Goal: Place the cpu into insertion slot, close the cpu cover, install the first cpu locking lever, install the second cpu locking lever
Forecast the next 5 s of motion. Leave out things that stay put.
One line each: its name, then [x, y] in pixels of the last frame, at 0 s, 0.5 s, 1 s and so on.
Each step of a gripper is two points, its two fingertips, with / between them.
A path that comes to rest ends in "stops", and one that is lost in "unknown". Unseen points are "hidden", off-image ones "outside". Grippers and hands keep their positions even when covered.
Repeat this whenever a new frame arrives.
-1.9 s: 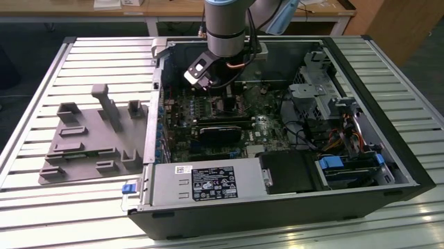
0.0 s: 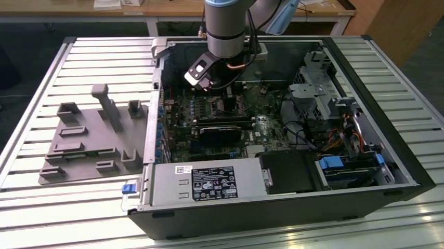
gripper: [228, 115]/[226, 102] [228, 115]/[225, 102] [228, 114]/[226, 100] [228, 112]/[226, 98] [228, 109]/[226, 96] [229, 106]/[226, 93] [229, 105]/[227, 92] [229, 105]/[227, 92] [229, 104]/[227, 94] [228, 101]/[227, 98] [228, 99]/[228, 99]

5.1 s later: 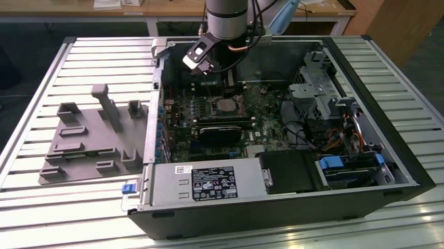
gripper: [228, 99]/[228, 99] [230, 99]/[230, 99] [230, 97]/[230, 97] [231, 95]/[230, 94] [231, 94]/[231, 94] [231, 93]/[231, 93] [231, 93]/[231, 93] [234, 93]/[234, 93] [237, 93]/[237, 93] [242, 93]/[242, 93] [247, 93]/[247, 93]

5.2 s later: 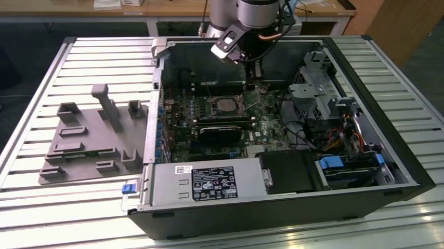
gripper: [249, 92]/[249, 92] [255, 92]/[255, 92] [261, 92]/[261, 92] [264, 92]/[264, 92] [266, 93]/[266, 93] [267, 94]/[267, 94] [266, 97]/[266, 97] [265, 98]/[265, 98] [265, 98]/[265, 98] [262, 98]/[262, 98] [257, 99]/[257, 99]

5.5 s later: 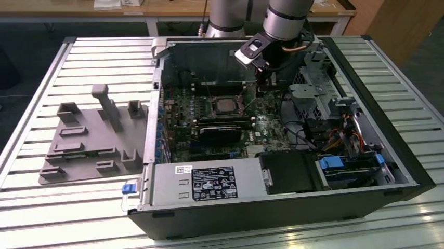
metal CPU socket cover: [248, 97] [246, 96] [243, 95] [241, 94] [234, 98] [226, 105] stops
gripper: [257, 99]/[257, 99] [255, 99]/[255, 99] [250, 99]/[250, 99] [245, 99]/[245, 99] [243, 99]/[243, 99] [242, 100]/[242, 99] [241, 100]/[241, 100] [238, 100]/[238, 100] [235, 101]/[235, 101] [231, 102]/[231, 102] [229, 102]/[229, 102]

